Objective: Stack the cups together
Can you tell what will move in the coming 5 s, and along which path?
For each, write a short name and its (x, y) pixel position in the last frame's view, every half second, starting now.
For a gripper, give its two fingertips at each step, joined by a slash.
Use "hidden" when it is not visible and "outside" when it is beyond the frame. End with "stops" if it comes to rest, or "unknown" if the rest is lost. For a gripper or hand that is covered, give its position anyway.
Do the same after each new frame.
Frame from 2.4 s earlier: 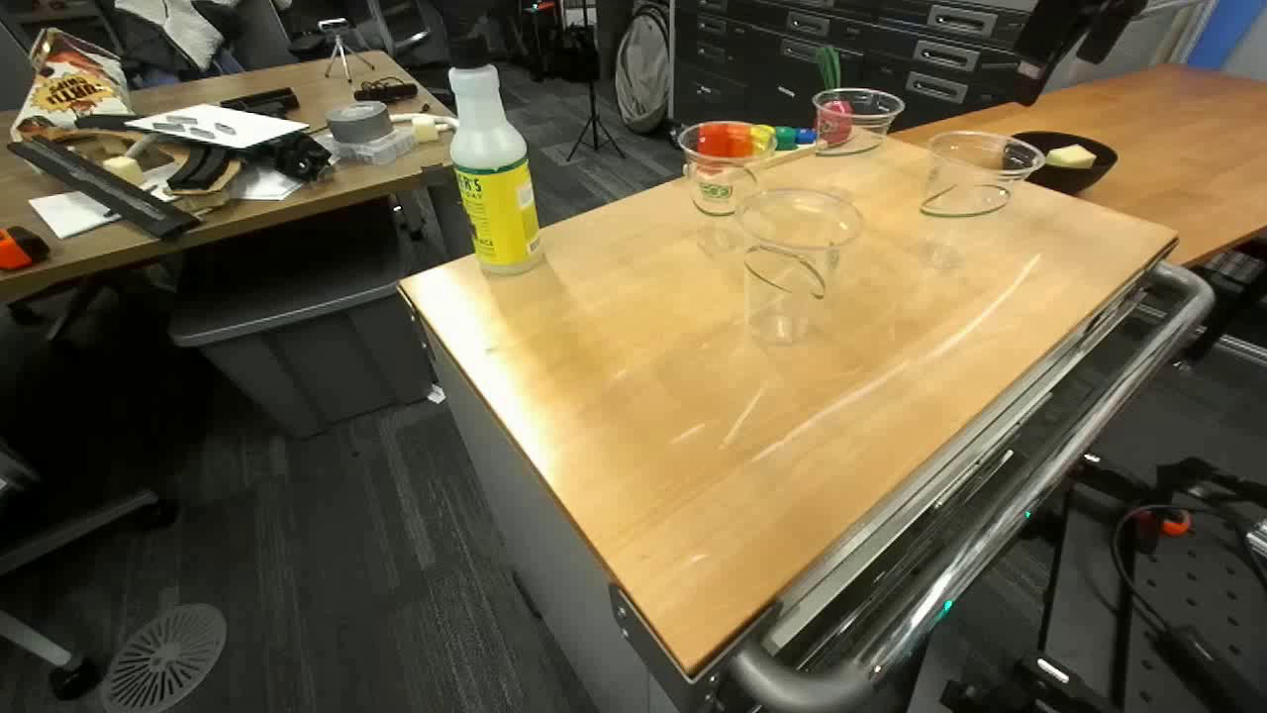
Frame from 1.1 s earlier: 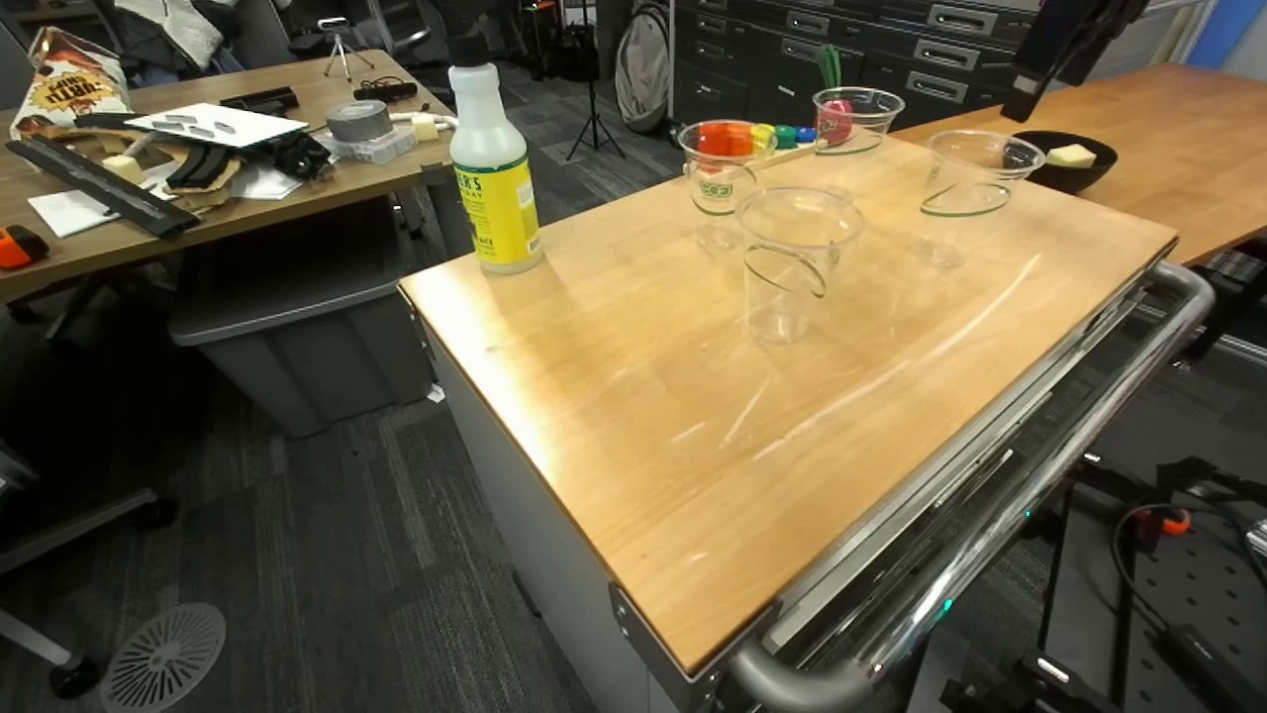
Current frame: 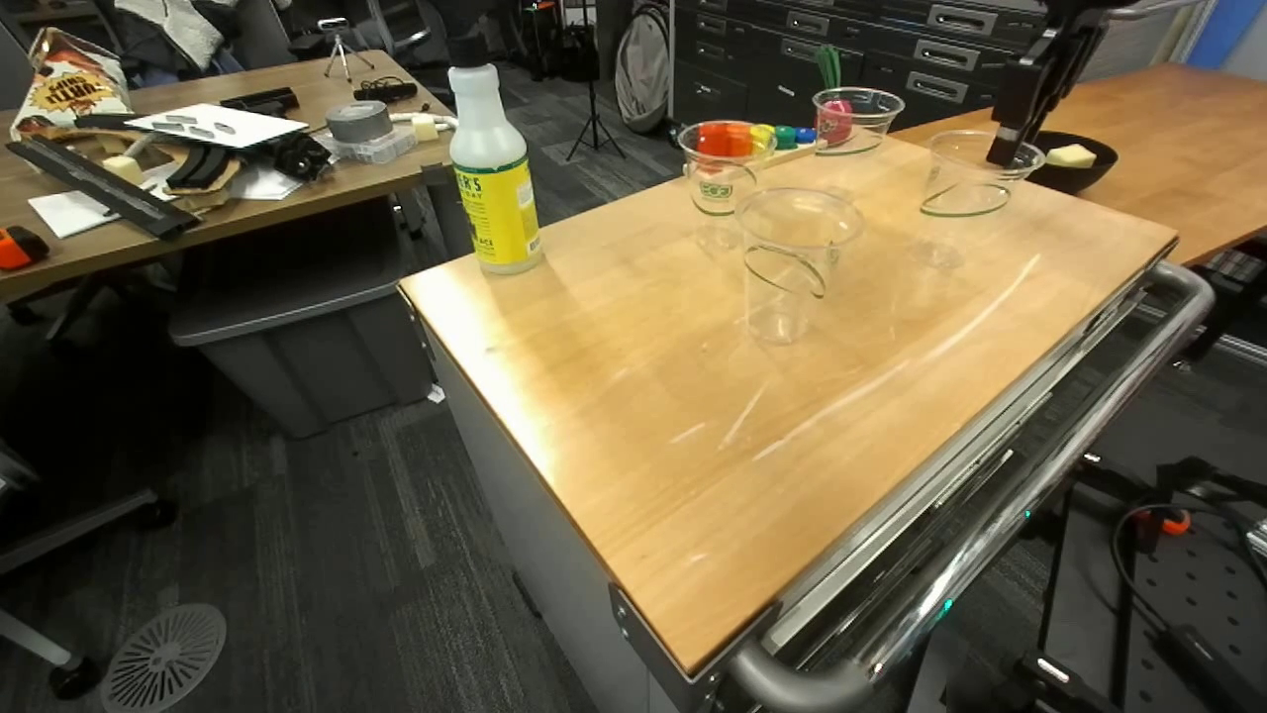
clear plastic cup with green stripe: (970, 196) (972, 198) (1005, 190) (1078, 115) (984, 25) (884, 8) (881, 17) (877, 27) (883, 48) (890, 70) (863, 122)
gripper: (1013, 153)/(997, 166) (1001, 160)/(998, 162) (1033, 159)/(1031, 161) (1118, 59)/(1116, 60) outside outside outside outside (923, 17)/(921, 14) (928, 37)/(926, 35) (941, 50)/(927, 32)

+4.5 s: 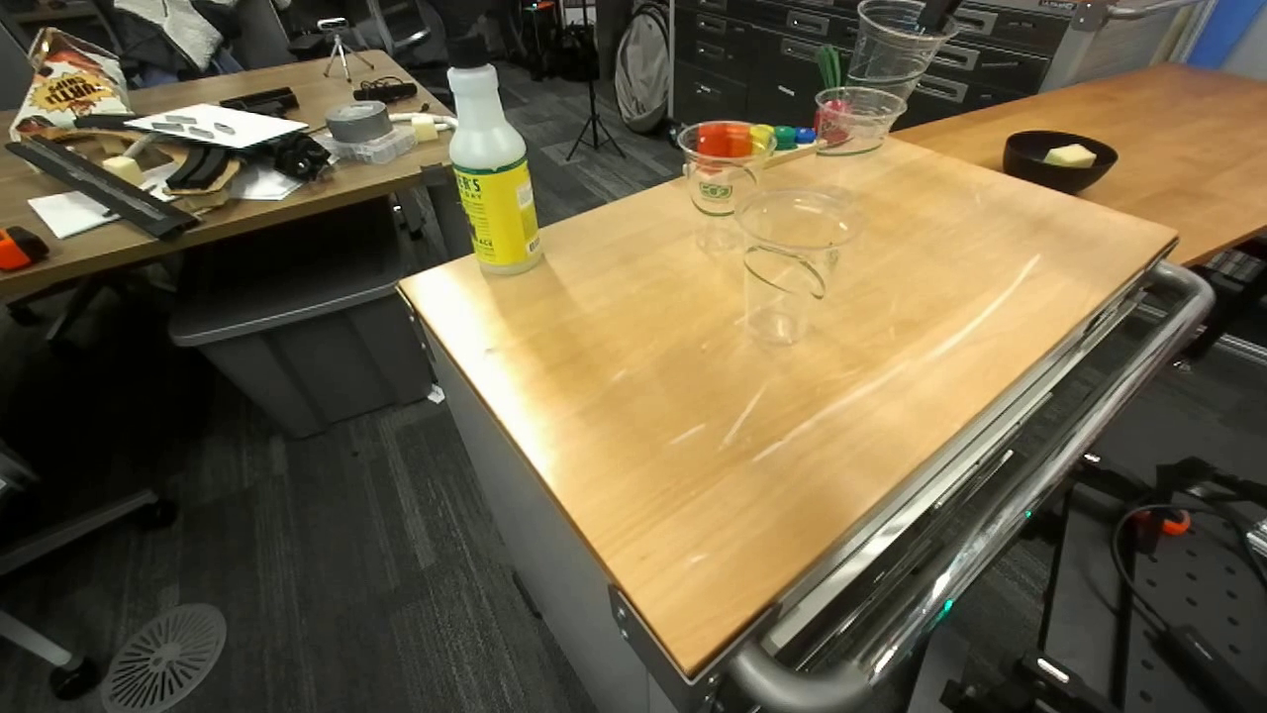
clear plastic cup with green stripe: (891, 71) (861, 126) (855, 137) stops
gripper: (929, 38)/(927, 36) (942, 50)/(926, 30) (966, 15)/(917, 7) outside outside outside (810, 1)/(749, 29) (737, 65)/(680, 97) (718, 99)/(663, 130) (716, 123)/(660, 151) (713, 156)/(669, 179)

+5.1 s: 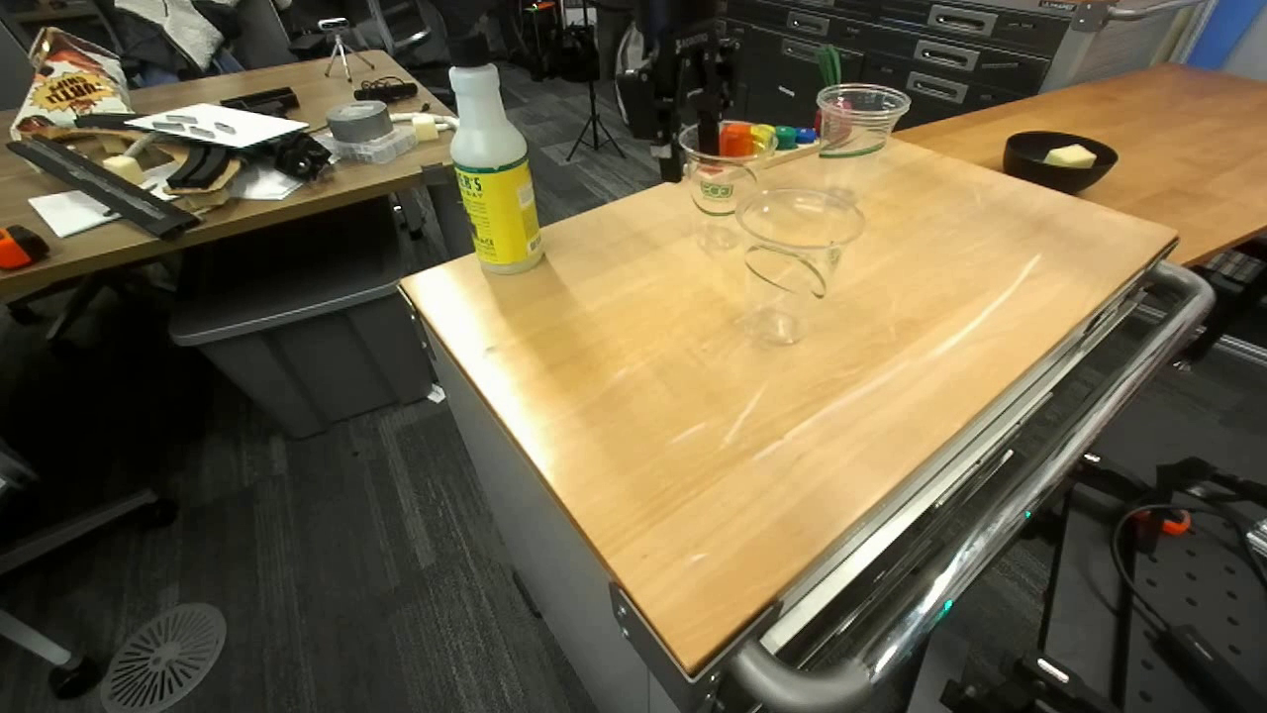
clear plastic cup with green logo: (723, 184) (732, 177) (762, 143) (798, 30) (859, 2) (884, 17) (891, 35) (883, 79) (868, 127) (859, 132) (857, 133)
gripper: (710, 164)/(675, 183) (701, 174)/(697, 176) (741, 148)/(738, 151) (779, 8)/(775, 11) outside outside (874, 22)/(871, 24) (868, 50)/(864, 52) (878, 37)/(850, 51) outside/(844, 37) (918, 11)/(853, 40)

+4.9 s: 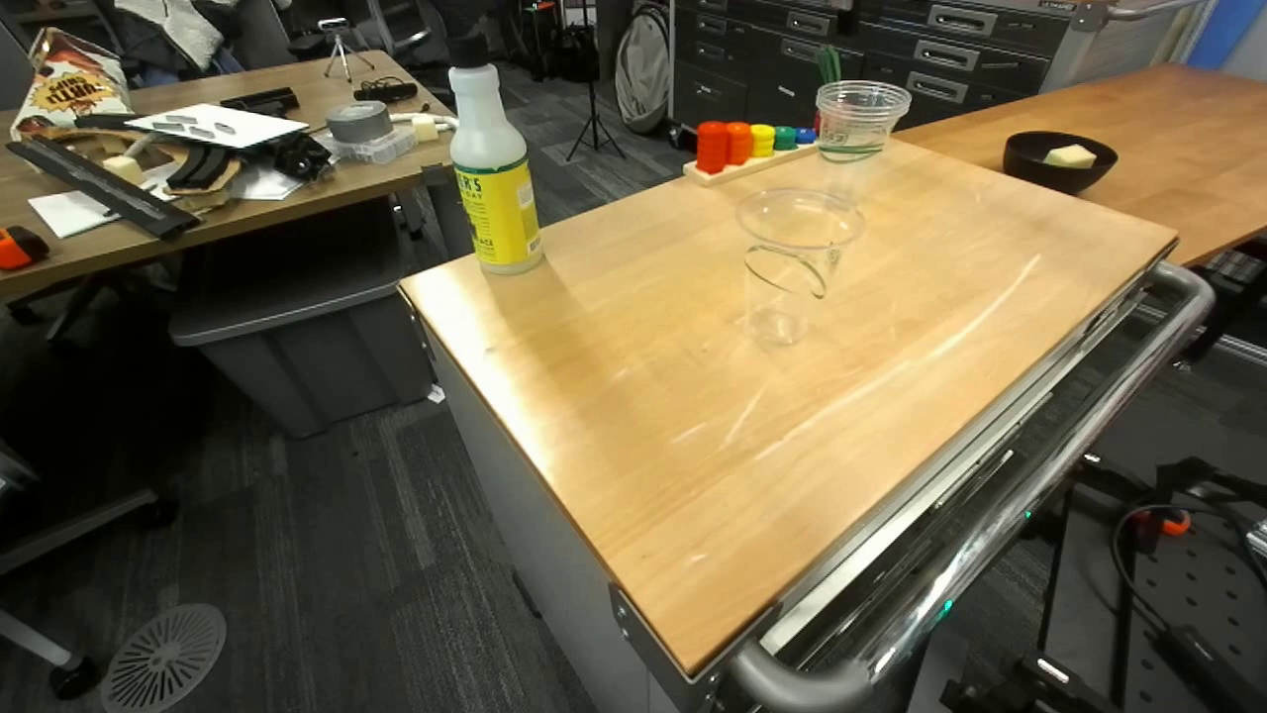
clear plastic cup with green stripe: (855, 139) (855, 139) (855, 139) (855, 139) (857, 127) (861, 99) (865, 71) (839, 68) (816, 67) (827, 82) (836, 102)
clear plastic cup with green stripe: (853, 145) (853, 145) (853, 145) (853, 145) (855, 134) (858, 109) (861, 83) (836, 82) (814, 83) (825, 96) (832, 116)
clear plastic cup with green logo: (857, 133) (857, 133) (857, 133) (857, 133) (859, 121) (863, 92) (867, 63) (841, 59) (818, 57) (830, 72) (838, 92)
gripper: (916, 7)/(851, 39) (933, 33)/(868, 50) (928, 68)/(866, 82) (915, 108)/(874, 118) (898, 115)/(891, 117) (901, 106)/(894, 107) (909, 40)/(902, 39) (885, 1)/outside (862, 21)/(857, 20) (872, 17)/(868, 14) (871, 44)/(868, 42)

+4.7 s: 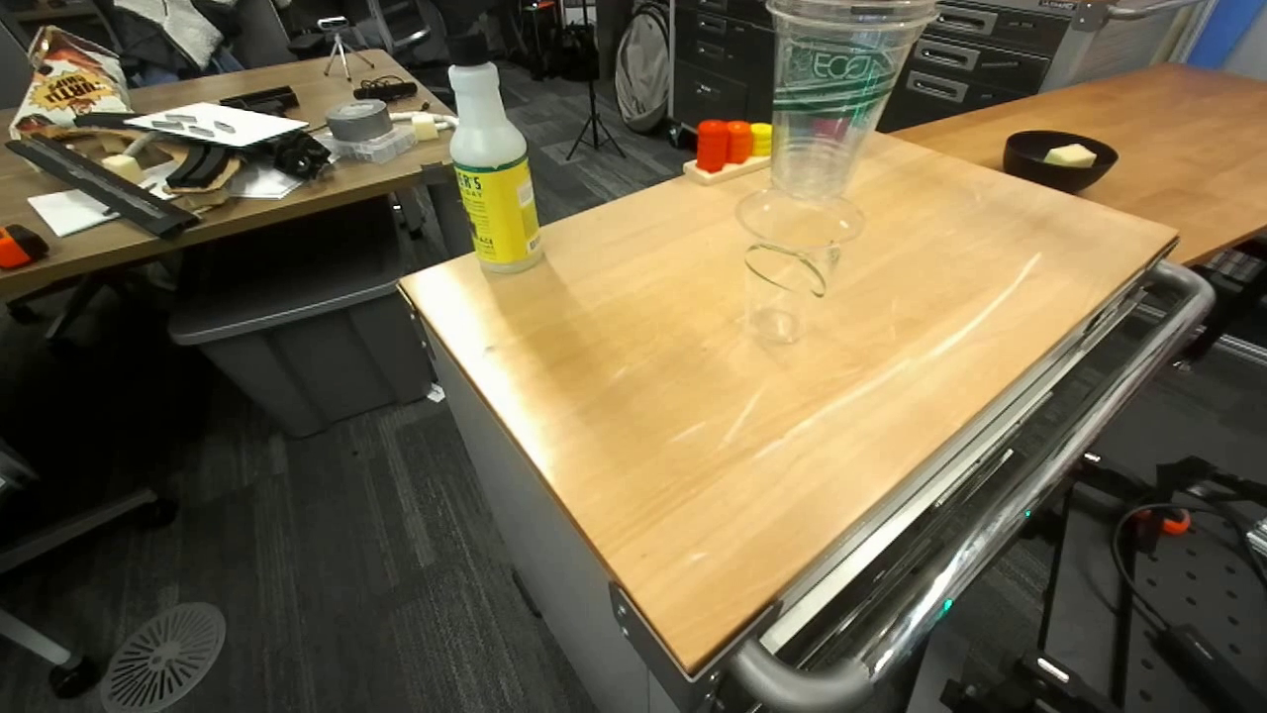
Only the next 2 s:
clear plastic cup with green stripe: (837, 89) (835, 113) (831, 143) (820, 201) (810, 248)
clear plastic cup with green stripe: (833, 103) (831, 126) (827, 157) (817, 211) (808, 254)
clear plastic cup with green logo: (839, 79) (837, 103) (833, 133) (822, 192) (812, 240)
gripper: (875, 26)/(872, 24) (867, 58)/(864, 56) (859, 98)/(857, 96) (855, 127)/(849, 124) (858, 105)/(835, 99)

